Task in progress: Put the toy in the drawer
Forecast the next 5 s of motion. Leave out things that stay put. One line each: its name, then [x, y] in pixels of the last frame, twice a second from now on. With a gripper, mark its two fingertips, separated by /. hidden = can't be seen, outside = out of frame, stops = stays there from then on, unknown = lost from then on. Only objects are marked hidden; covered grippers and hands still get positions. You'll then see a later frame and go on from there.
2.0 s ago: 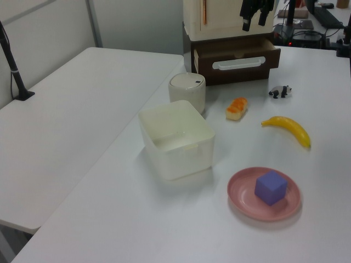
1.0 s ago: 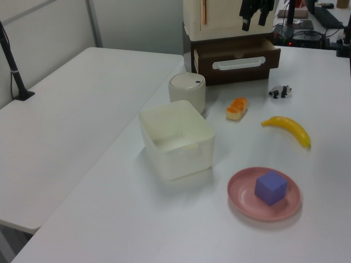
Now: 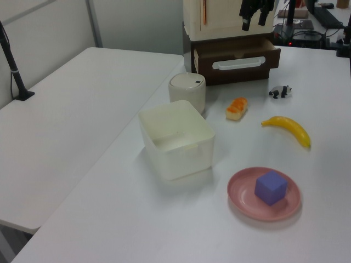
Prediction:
gripper: [261, 26]/[246, 30] [261, 25]/[246, 30] [262, 24]/[247, 30] [268, 25]/[254, 35] [275, 32]/[263, 44] [279, 46]/[271, 61] [284, 52]/[279, 69] [284, 59]/[283, 76] [281, 69]/[282, 86] [283, 69]/[285, 86] [281, 76]/[285, 94]

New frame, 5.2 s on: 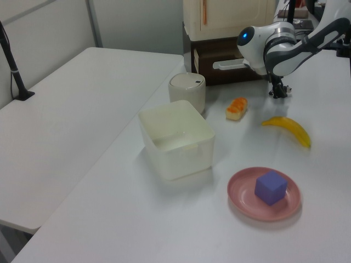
black and white toy cow: [280, 91] [280, 91] [280, 91] [280, 91] [280, 91] [280, 91] [280, 91] [280, 91] [278, 90] [275, 90] [271, 96]
gripper: [281, 79]/[285, 96] [280, 83]/[284, 100] [276, 86]/[281, 103] [277, 82]/[282, 99] [279, 84]/[282, 96] [279, 83]/[282, 93] [280, 85]/[282, 91] [280, 85]/[282, 91] [280, 84]/[282, 90] [274, 84]/[276, 90] [270, 90]/[272, 96]

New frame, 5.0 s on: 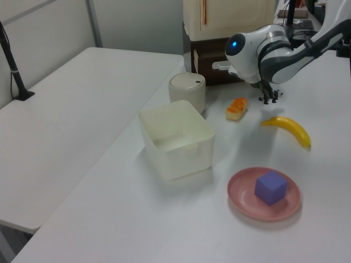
black and white toy cow: [271, 96] [264, 87] [259, 68] [259, 52] [259, 41] [258, 32] [255, 30] [254, 36] [252, 44] [248, 51] [243, 54]
gripper: [270, 90]/[272, 96] [264, 82]/[266, 88] [259, 63]/[259, 69] [260, 46]/[259, 51] [262, 35]/[261, 40] [262, 27]/[260, 31] [260, 25]/[257, 28] [258, 32]/[255, 36] [259, 36]/[256, 40] [261, 33]/[254, 43] [262, 32]/[253, 44]

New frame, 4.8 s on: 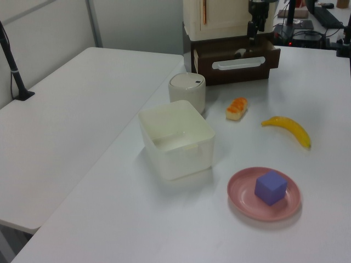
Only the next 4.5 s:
gripper: [262, 32]/[253, 44] [260, 27]/[252, 39] [270, 20]/[261, 28] [274, 14]/[264, 21] [269, 24]/[261, 32] [270, 23]/[260, 32] [272, 18]/[258, 26] stops

